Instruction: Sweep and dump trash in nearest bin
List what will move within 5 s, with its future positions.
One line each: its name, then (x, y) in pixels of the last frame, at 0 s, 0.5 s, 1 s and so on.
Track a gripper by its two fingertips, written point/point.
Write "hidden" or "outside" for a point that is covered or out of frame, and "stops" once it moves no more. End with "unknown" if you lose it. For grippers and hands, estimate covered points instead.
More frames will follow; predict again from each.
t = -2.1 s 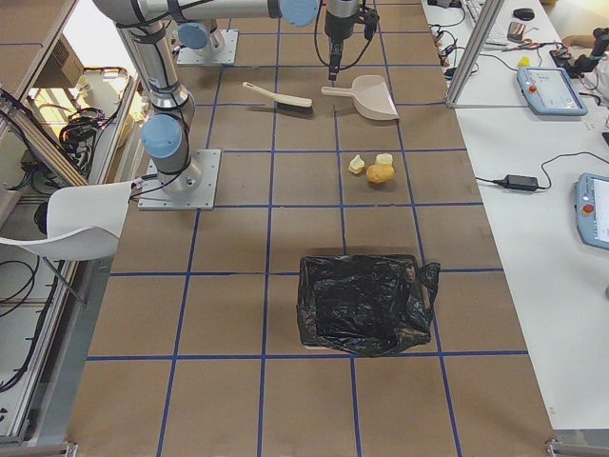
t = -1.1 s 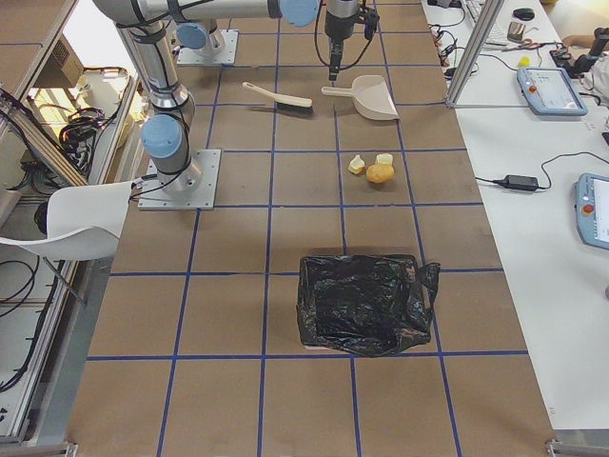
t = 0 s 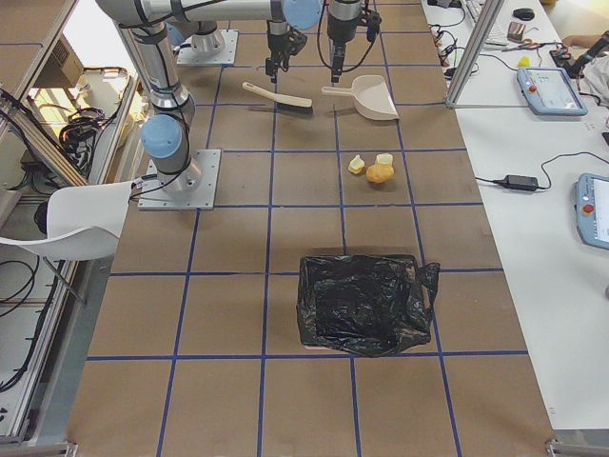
cream hand brush: (284, 99) (284, 99) (284, 99) (284, 99) (284, 99) (284, 99) (284, 99) (283, 97) (281, 92) (279, 87) (278, 83)
robot's left gripper: (285, 70)/(274, 83) (284, 82)/(272, 95) (281, 87)/(269, 100) (279, 87)/(267, 100) (273, 84)/(261, 97) (267, 84)/(255, 97) (265, 85)/(254, 98) (264, 87)/(255, 97) (261, 90)/(259, 93) (261, 85)/(259, 88) (254, 66)/(252, 69)

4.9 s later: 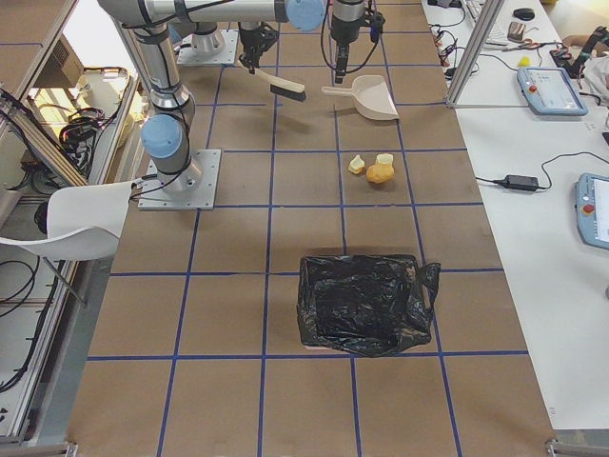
cream hand brush: (278, 83) hidden hidden hidden (337, 12) (335, 13) (332, 12) (329, 11) (327, 12) (336, 29) (345, 46)
beige dustpan: (371, 97) (371, 97) (371, 97) (371, 97) (371, 97) (371, 97) (374, 96) (378, 93) (382, 96) (389, 123) (397, 151)
robot's left gripper: (256, 70)/(253, 73) (262, 54)/(260, 57) (295, 25)/(294, 28) (304, 10)/(304, 12) (304, 8)/(303, 10) (303, 8)/(302, 11) (302, 9)/(301, 12) (302, 9)/(301, 12) (303, 9)/(303, 11) (308, 13)/(307, 15) (320, 39)/(319, 41)
robot's right gripper: (340, 62)/(338, 82) (350, 67)/(352, 86) (349, 75)/(353, 91) (339, 81)/(344, 96) (335, 84)/(339, 99) (333, 87)/(337, 101) (335, 89)/(338, 98) (337, 91)/(339, 96) (347, 86)/(349, 92) (358, 99)/(361, 106) (363, 140)/(370, 146)

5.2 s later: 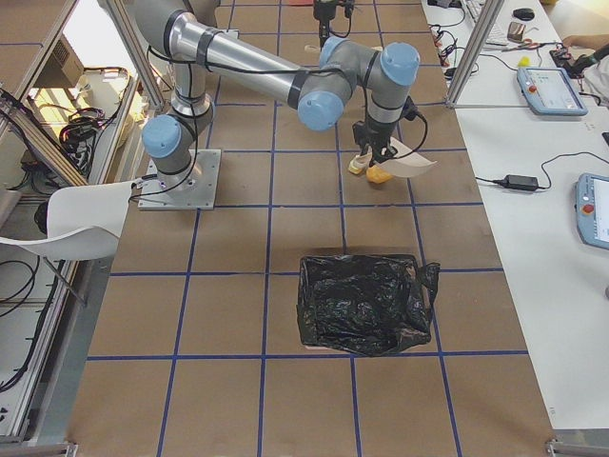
cream hand brush: (348, 51) (366, 97) (372, 122) (369, 135) (367, 145) (369, 140) (371, 137) (374, 136) (369, 143) (361, 153) (354, 159)
beige dustpan: (400, 160) (382, 187) (375, 200) (375, 204) stops
robot's left gripper: (324, 52)/(324, 55) (339, 97)/(339, 101) (343, 130)/(343, 133) (342, 139)/(342, 142) (342, 141)/(341, 144) (341, 135)/(341, 138) (341, 133)/(340, 137) (347, 130)/(347, 134) (348, 134)/(347, 138) (340, 142)/(339, 145) (327, 151)/(326, 154)
robot's right gripper: (364, 158)/(372, 165) (364, 207)/(374, 211) (369, 225)/(380, 226) (376, 230)/(386, 229) (375, 233)/(384, 232) stops

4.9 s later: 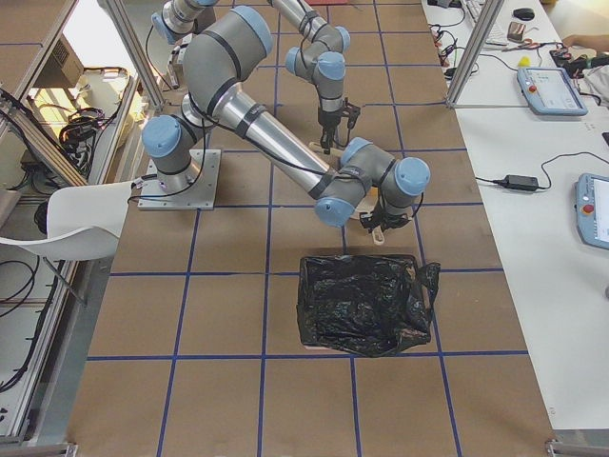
cream hand brush: (354, 160) (356, 157) (358, 155) (360, 153) (372, 122) (373, 96) (333, 85) (308, 83) (295, 88) (286, 91) (285, 92)
beige dustpan: (375, 205) (375, 204) (375, 203) (375, 202) (383, 202) (386, 215) (372, 267) (367, 297) (367, 312) (369, 321) (375, 320)
orange bread roll: hidden hidden hidden (375, 192) hidden hidden (351, 291) hidden hidden hidden hidden
pale bread chunk: hidden hidden hidden hidden hidden hidden (333, 261) (331, 271) (328, 289) (327, 299) (330, 292)
yellow food chunk: hidden hidden hidden hidden hidden (388, 192) (370, 243) hidden hidden hidden hidden
robot's left gripper: (330, 149)/(329, 152) (325, 152)/(324, 156) (319, 155)/(317, 158) (332, 144)/(330, 148) (355, 120)/(353, 123) (348, 80)/(346, 83) (305, 71)/(304, 74) (278, 75)/(278, 78) (266, 81)/(266, 84) (259, 82)/(259, 86) (259, 87)/(259, 90)
robot's right gripper: (371, 230)/(380, 230) (371, 228)/(381, 228) (371, 226)/(380, 226) (371, 226)/(381, 226) (374, 228)/(384, 229) (365, 248)/(376, 252) (336, 307)/(349, 313) (325, 349)/(339, 355) (341, 351)/(356, 355) (354, 352)/(370, 353) (371, 342)/(387, 340)

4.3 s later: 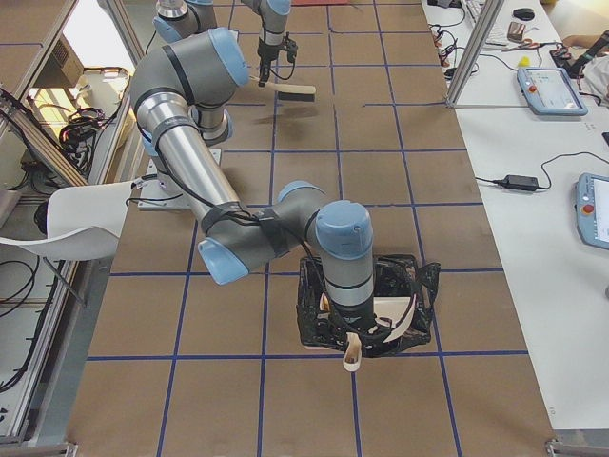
beige dustpan: (367, 321) (373, 320) (379, 320) (385, 295) (393, 242) (400, 190) (405, 154) (406, 143) (407, 131) (406, 119) (402, 110)
pale bread chunk: (325, 301) (329, 294) (332, 287) stops
robot's right gripper: (350, 351)/(365, 354) (364, 346)/(380, 345) (382, 343)/(397, 338) (392, 322)/(408, 316) (395, 255)/(411, 250) (372, 214)/(387, 214) (358, 172)/(369, 175) (359, 149)/(368, 154) (364, 131)/(370, 138) (366, 114)/(369, 121) (370, 99)/(372, 106)

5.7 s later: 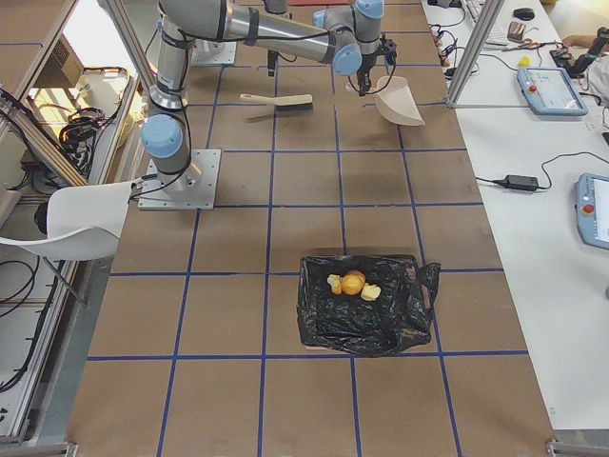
cream hand brush: (283, 101) (283, 101) (283, 101) (283, 101) (283, 101) (283, 101) (283, 101) (282, 102) (282, 103) (282, 107) (282, 115)
beige dustpan: (394, 100) (386, 98) (377, 96) (373, 96) stops
robot's left gripper: (273, 63)/(271, 77) (285, 41)/(284, 53) (297, 23)/(296, 35) (299, 19)/(298, 31) (299, 18)/(298, 30) (300, 12)/(299, 25) (303, 3)/(302, 16) outside/(303, 11) outside/(305, 7) stops
robot's right gripper: (360, 89)/(362, 95) (347, 83)/(349, 89) (341, 81)/(342, 86) (341, 84)/(342, 89) (340, 86)/(341, 92) (340, 82)/(342, 95) (342, 72)/(344, 88) (337, 58)/(338, 75) (333, 52)/(333, 71) (330, 53)/(329, 72) (327, 51)/(327, 70)

